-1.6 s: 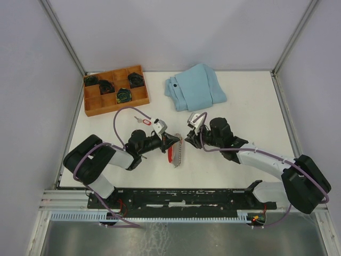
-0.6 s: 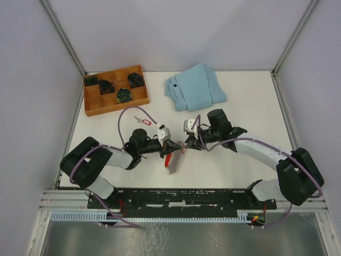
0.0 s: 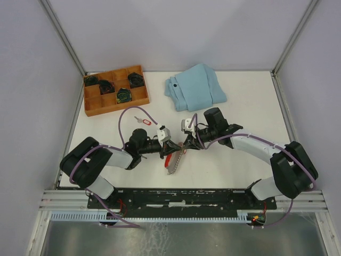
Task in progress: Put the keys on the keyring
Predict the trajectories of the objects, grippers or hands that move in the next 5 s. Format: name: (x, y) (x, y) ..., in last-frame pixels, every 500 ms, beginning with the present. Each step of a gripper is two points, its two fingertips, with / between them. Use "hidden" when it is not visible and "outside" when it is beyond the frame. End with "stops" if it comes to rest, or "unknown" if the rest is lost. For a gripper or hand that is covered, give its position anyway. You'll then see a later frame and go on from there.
large metal keyring with red handle: (174, 158) (174, 159) (174, 159) (174, 159) (174, 160) (174, 160) (175, 161) (175, 160) (176, 160) (175, 156) (175, 151)
small key with red tag: (184, 151) (185, 152) (185, 152) (185, 153) (186, 154) (186, 154) (186, 154) (187, 154) (187, 154) (184, 149) (180, 141)
robot's left gripper: (181, 148)/(181, 148) (181, 149)/(181, 149) (182, 147)/(183, 149) (183, 150)/(183, 152) (183, 151)/(183, 153) (182, 149)/(182, 151) (183, 150)/(183, 151) (183, 150)/(183, 151) (184, 151)/(184, 151) (183, 148)/(183, 148) (177, 139)/(177, 139)
robot's right gripper: (184, 147)/(183, 145) (183, 147)/(183, 147) (184, 148)/(184, 148) (184, 149)/(184, 149) (184, 149)/(184, 149) (184, 149)/(184, 149) (184, 149)/(184, 149) (184, 149)/(184, 149) (184, 149)/(184, 149) (184, 147)/(184, 142) (192, 131)/(205, 120)

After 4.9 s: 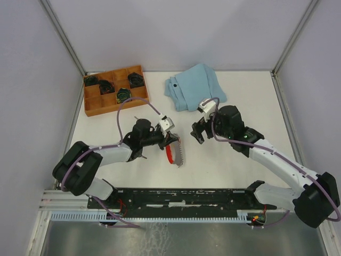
key with black tag: hidden hidden (249, 148) (249, 147) (244, 147) (220, 145) (219, 144) (216, 143) (213, 139) (212, 137) (211, 137)
robot's left gripper: (177, 139)/(177, 139) (174, 136)/(174, 136) (172, 136)/(172, 136) (171, 136)/(171, 136) (171, 136)/(171, 136) (171, 136)/(171, 136) (172, 137)/(172, 137) (172, 137)/(172, 137) (172, 138)/(172, 138) (173, 140)/(173, 140) (174, 141)/(174, 141)
robot's right gripper: (191, 132)/(203, 120) (214, 129)/(232, 125) (238, 131)/(252, 135) (249, 140)/(256, 145) (246, 142)/(249, 145) (215, 138)/(221, 141) (215, 134)/(225, 136) (213, 146)/(224, 148) (195, 137)/(206, 137) (209, 132)/(217, 130) (215, 140)/(220, 138)

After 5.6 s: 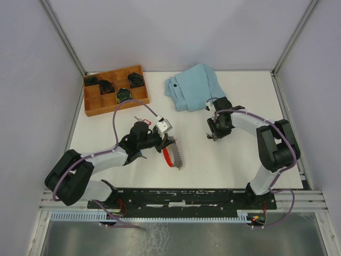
key with black tag: (211, 137) (211, 137) (211, 136) (202, 134) (194, 137) (193, 139) (194, 139) (193, 139) (193, 138) stops
robot's right gripper: (214, 139)/(219, 137) (214, 139)/(217, 138) (217, 138)/(217, 138) (210, 139)/(210, 139) (199, 148)/(199, 148) (198, 148)/(200, 147) (197, 150)/(201, 148) (196, 148)/(198, 147) (196, 146)/(198, 145) stops

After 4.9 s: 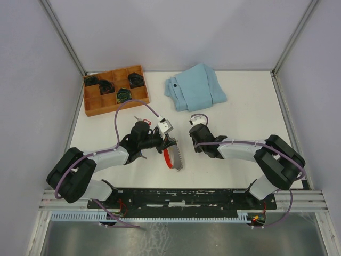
key with black tag: (192, 137) (194, 136) (194, 141) (191, 148) (188, 150) (186, 152) (185, 152) stops
small key with red tag: hidden (182, 143) (183, 147) (183, 150) (182, 152) (182, 153) stops
robot's left gripper: (175, 143)/(175, 143) (177, 143)/(177, 143) (181, 145)/(181, 145) (181, 148)/(181, 148) (179, 151)/(179, 151) stops
robot's right gripper: (197, 144)/(197, 144) (199, 143)/(199, 143) (197, 141)/(197, 141) (190, 148)/(190, 148) (187, 151)/(187, 151) (186, 152)/(186, 152) stops

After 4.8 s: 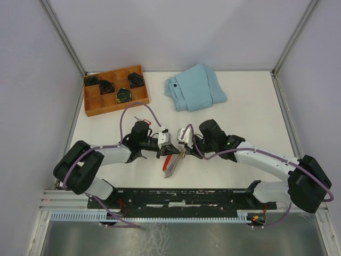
large metal keyring with red handle: (172, 161) (172, 161) (173, 160) (173, 160) (174, 159) (176, 157) (178, 157) (179, 160) stops
robot's left gripper: (180, 153)/(180, 153) (180, 153)/(180, 153) (180, 152)/(180, 152) (180, 152)/(180, 152) (180, 150)/(180, 150) (180, 146)/(180, 146) (180, 144)/(180, 144) (179, 145)/(180, 147) (180, 146)/(181, 151) (182, 145)/(182, 150) (184, 146)/(184, 150)
robot's right gripper: (185, 153)/(185, 153) (184, 153)/(184, 153) (183, 152)/(183, 152) (183, 151)/(183, 151) (183, 150)/(183, 150) (183, 147)/(183, 147) (184, 145)/(184, 145) (186, 147)/(186, 147) stops

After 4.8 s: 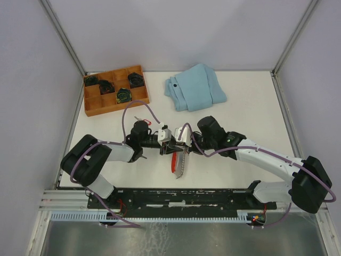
large metal keyring with red handle: (178, 161) (178, 161) (181, 158) (182, 154) (182, 153) (180, 159) (180, 160) (179, 161) (180, 160) (182, 158) (183, 156)
robot's left gripper: (183, 146)/(183, 150) (185, 148)/(184, 150) (185, 150)/(185, 150) (183, 142)/(183, 142) (182, 140)/(182, 140) (181, 143)/(182, 146) (183, 144)/(184, 149) (184, 148)/(184, 150) (185, 150)/(185, 150) (184, 146)/(184, 146) (183, 142)/(183, 142)

